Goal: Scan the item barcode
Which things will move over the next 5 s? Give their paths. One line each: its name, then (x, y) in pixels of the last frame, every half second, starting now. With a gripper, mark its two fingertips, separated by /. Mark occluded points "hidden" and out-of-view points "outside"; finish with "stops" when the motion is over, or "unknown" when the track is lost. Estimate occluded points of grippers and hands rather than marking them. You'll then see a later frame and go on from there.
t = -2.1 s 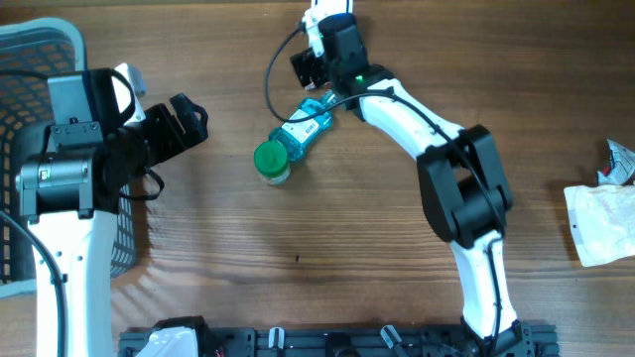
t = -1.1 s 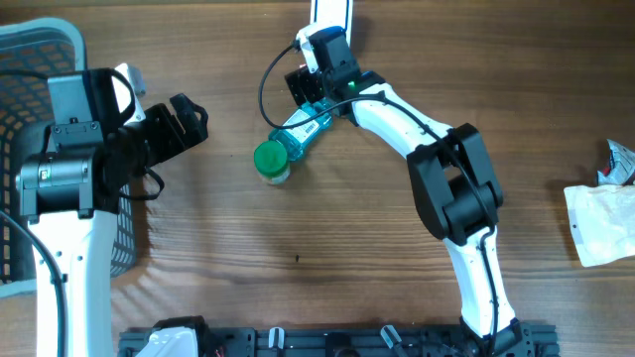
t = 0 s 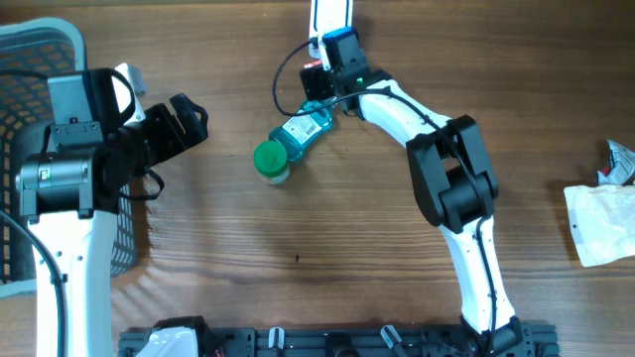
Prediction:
small red tissue packet: (316, 76) (316, 76) (316, 76) (315, 76) (314, 75) (313, 68) (310, 41) hidden hidden hidden (325, 17)
robot's right gripper: (307, 76)/(344, 62) (305, 81)/(342, 66) (302, 80)/(339, 65) (301, 84)/(337, 68) (304, 80)/(333, 67) (305, 69)/(329, 59) (301, 50)/(325, 39) (295, 0)/outside outside outside (309, 7)/outside

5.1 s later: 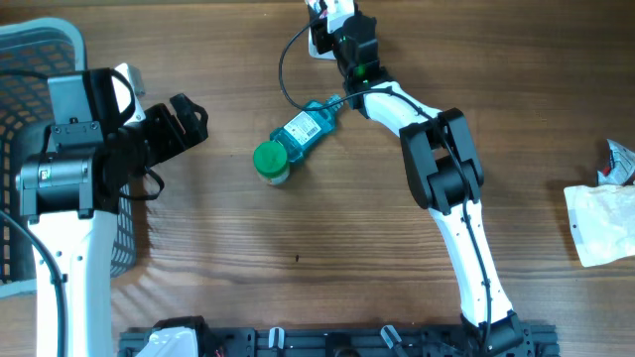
small red tissue packet: (325, 17) (326, 15) (326, 15) (326, 15) hidden (597, 129) (592, 182) (590, 187) stops
robot's right gripper: (309, 7)/outside (310, 1)/outside outside outside outside (595, 120)/(613, 136) (590, 158)/(626, 195) (461, 8)/(508, 35) (303, 80)/(344, 102) (310, 85)/(342, 107) (321, 94)/(341, 110)

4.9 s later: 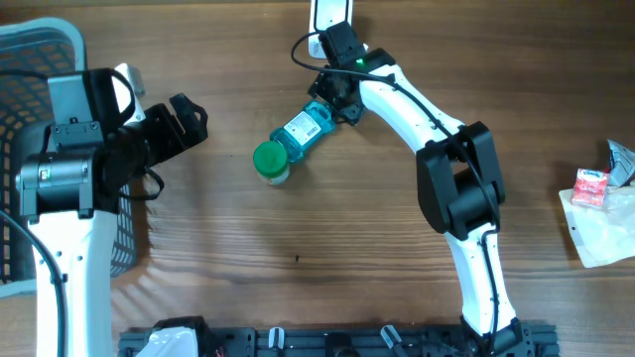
blue mouthwash bottle: (306, 128) (306, 128) (304, 127) (310, 128) (328, 88) (343, 103) (353, 116) stops
robot's right gripper: (319, 94)/(342, 111) (323, 94)/(342, 111) (320, 96)/(331, 106) (322, 97)/(332, 105) (334, 60)/(347, 66) (341, 82)/(355, 83) (345, 101)/(367, 94) (338, 98)/(370, 89) (339, 97)/(388, 97) (335, 105)/(385, 118) (339, 118)/(386, 130)

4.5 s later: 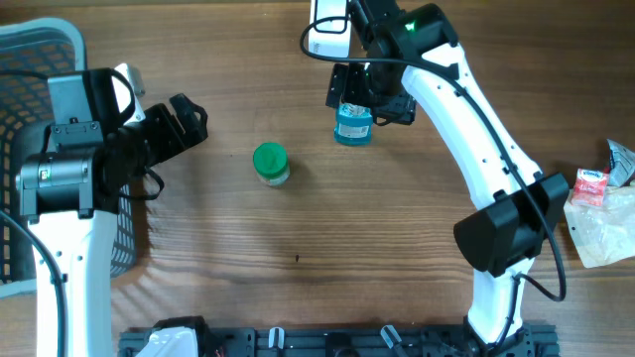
blue mouthwash bottle: (354, 118) (354, 118) (354, 118) (354, 118) (353, 118) (352, 118) (352, 119) (351, 124) (347, 138) (325, 150) (317, 133)
robot's right gripper: (335, 105)/(385, 118) (339, 118)/(386, 130) (341, 118)/(389, 131) (327, 108)/(375, 117) (326, 110)/(373, 118) (327, 116)/(374, 119) (336, 116)/(370, 117) (335, 117)/(370, 118) (330, 129)/(365, 136) (316, 131)/(348, 148) (311, 122)/(343, 138)

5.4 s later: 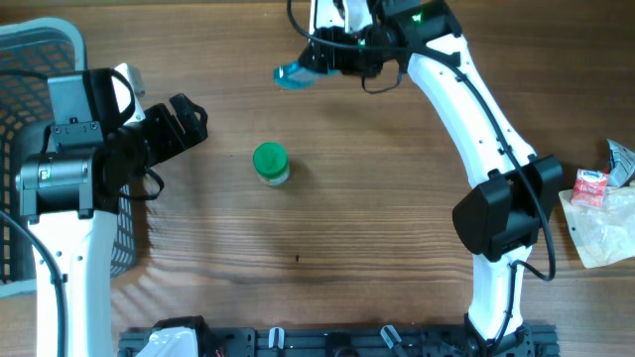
blue mouthwash bottle: (308, 68) (301, 0) hidden hidden (294, 0) (306, 1) (315, 7) (317, 13) (324, 14) (325, 13) (320, 7)
robot's right gripper: (302, 58)/(332, 61) outside outside outside outside outside (321, 16)/(332, 0) (324, 22)/(333, 1) (328, 26)/(340, 3) (328, 27)/(340, 4) (327, 19)/outside

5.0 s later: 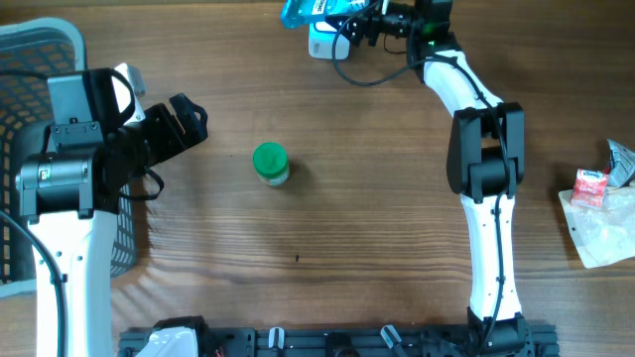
blue mouthwash bottle: (320, 7) (316, 10) (438, 30) (579, 78) (608, 130) stops
robot's left gripper: (155, 140)/(202, 114) (155, 140)/(202, 114) (154, 140)/(202, 114) (155, 140)/(202, 114) (154, 140)/(202, 114) (154, 140)/(202, 114) (154, 140)/(202, 114) (152, 128)/(200, 103) (149, 131)/(198, 105) (148, 150)/(194, 118) (147, 158)/(194, 127)
robot's right gripper: (327, 19)/outside (331, 0)/outside (444, 14)/(481, 26) (576, 54)/(612, 77) (615, 106)/outside (611, 85)/outside outside/(631, 42) (346, 80)/(395, 100) (295, 98)/(337, 131) (262, 127)/(290, 168) (258, 140)/(284, 178)

